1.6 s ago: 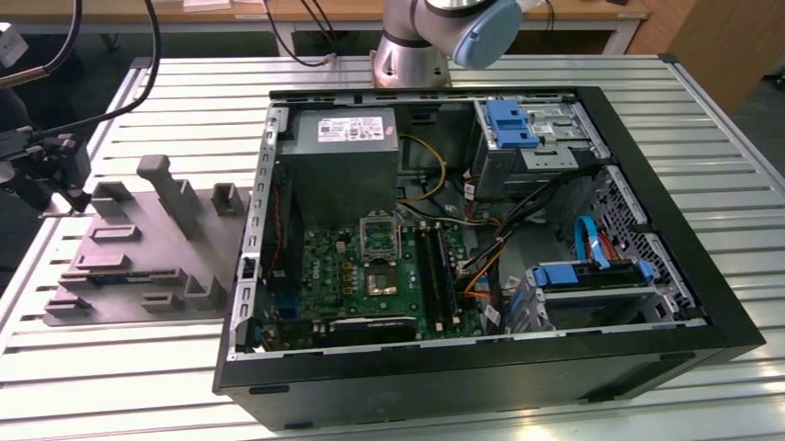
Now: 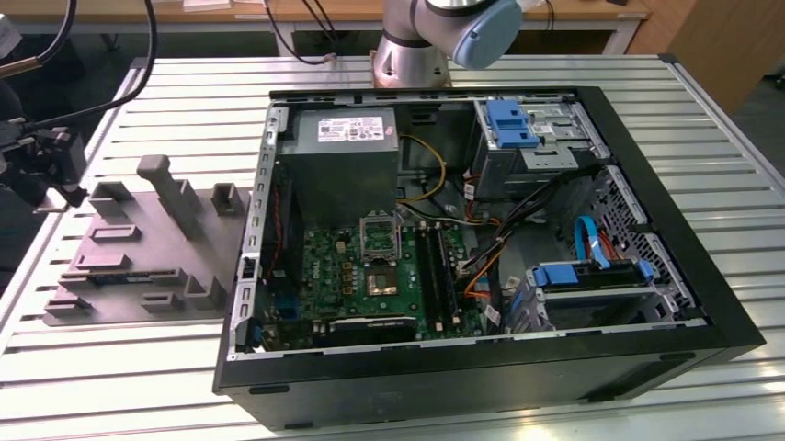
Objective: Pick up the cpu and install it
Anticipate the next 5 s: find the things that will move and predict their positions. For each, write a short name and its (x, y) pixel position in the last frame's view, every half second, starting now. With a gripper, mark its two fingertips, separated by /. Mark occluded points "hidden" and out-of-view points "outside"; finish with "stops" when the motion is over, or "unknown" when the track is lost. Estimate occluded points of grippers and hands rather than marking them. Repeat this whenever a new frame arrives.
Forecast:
square CPU chip: (51, 206) (49, 204) (46, 201) (44, 199) (42, 197) (41, 196) (40, 196) (39, 195) stops
gripper: (84, 213)/(51, 214) (83, 211)/(49, 212) (80, 209)/(47, 210) (78, 206)/(44, 207) (76, 204)/(42, 205) (75, 203)/(41, 204) (74, 203)/(40, 204) (73, 202)/(39, 203) stops

